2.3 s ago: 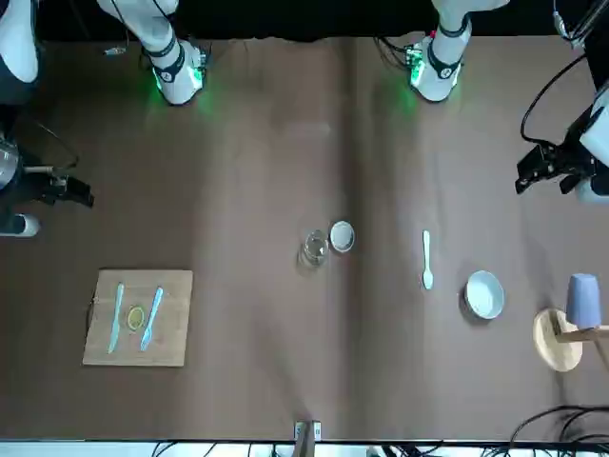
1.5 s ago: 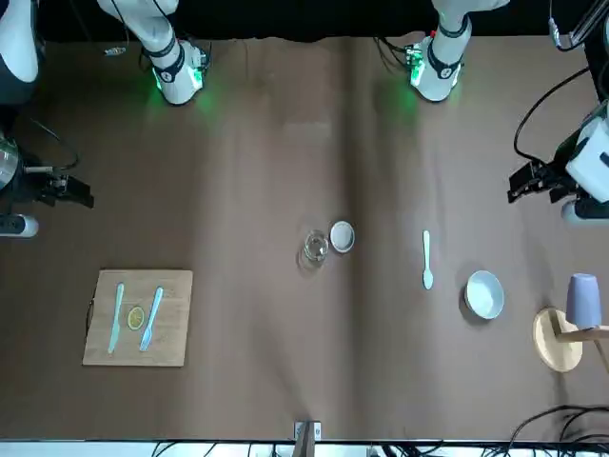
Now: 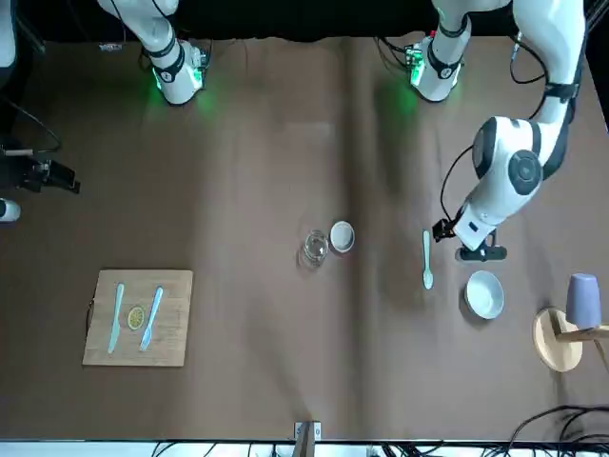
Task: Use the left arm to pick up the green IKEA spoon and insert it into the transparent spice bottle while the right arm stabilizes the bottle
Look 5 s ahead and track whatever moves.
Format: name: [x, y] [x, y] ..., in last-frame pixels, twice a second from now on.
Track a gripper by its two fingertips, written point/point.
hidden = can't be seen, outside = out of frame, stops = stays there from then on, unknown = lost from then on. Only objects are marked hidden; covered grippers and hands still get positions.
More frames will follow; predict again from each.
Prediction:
light green plastic spoon: [427, 261] [427, 261] [428, 261] [430, 262] [432, 262] [428, 259] [410, 247] [392, 235] [370, 228] [347, 220] [334, 217]
left gripper: outside outside outside outside outside [237, 213]/[225, 251] [261, 219]/[256, 257] [286, 224]/[286, 263] [294, 224]/[293, 262] [302, 223]/[298, 260] [307, 225]/[301, 261]
right gripper: [457, 249]/[481, 249] [438, 249]/[459, 250] [423, 248]/[439, 250] [426, 248]/[438, 249] [428, 247]/[436, 248] [424, 242]/[428, 244] [405, 228]/[409, 232] [387, 214]/[390, 220] [364, 207]/[366, 212] [341, 199]/[343, 205] [328, 196]/[330, 202]

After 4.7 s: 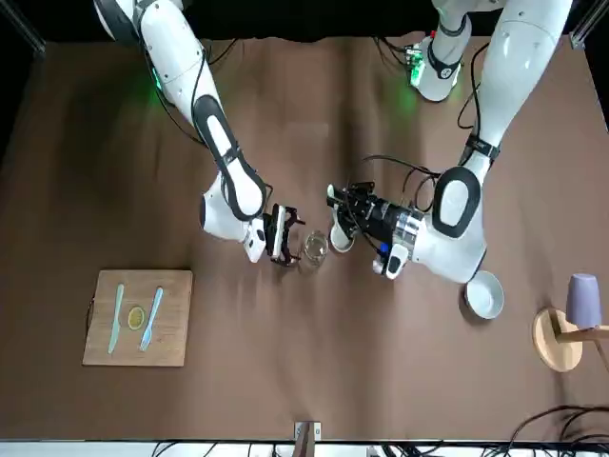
light green plastic spoon: [336, 217] [333, 216] [330, 215] [325, 219] [320, 225] [319, 231] [318, 238] [316, 243] [311, 246] stops
left gripper: [305, 223]/[300, 259] [309, 227]/[303, 262] [312, 231]/[306, 265] [315, 232]/[308, 267] [318, 235]/[311, 266] [318, 235]/[311, 266] [318, 235]/[311, 266] [318, 235]/[311, 266] [317, 233]/[311, 266] [315, 234]/[308, 269] [308, 239]/[301, 274]
right gripper: [330, 196]/[332, 202] [327, 196]/[329, 202] [323, 196]/[325, 202] [318, 202]/[320, 208] [315, 209]/[315, 215] [314, 217]/[314, 223] [315, 225]/[314, 231] [316, 226]/[314, 242] [322, 219]/[313, 255] [335, 218]/[323, 256] [366, 215]/[350, 247]

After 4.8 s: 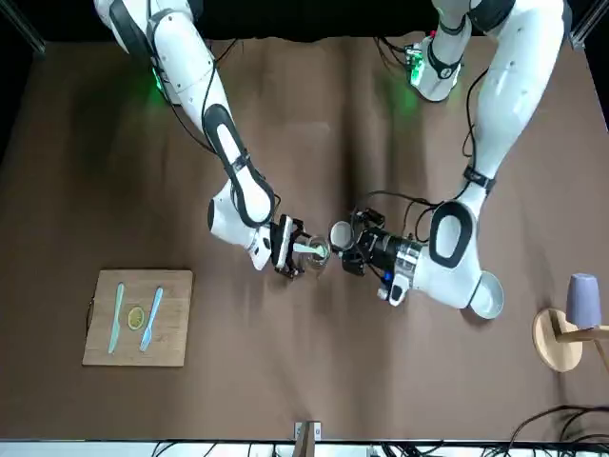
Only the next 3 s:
left gripper: [311, 237]/[304, 272] [303, 241]/[296, 278] [287, 248]/[283, 286] [258, 256]/[251, 295] [229, 265]/[220, 304] [176, 274]/[159, 310] [107, 260]/[75, 276]
right gripper: [350, 217]/[338, 252] [392, 216]/[374, 241] [445, 262]/[476, 264] [470, 245]/[503, 246] [494, 228]/[530, 228] [532, 208]/[568, 209] [542, 197]/[578, 198]

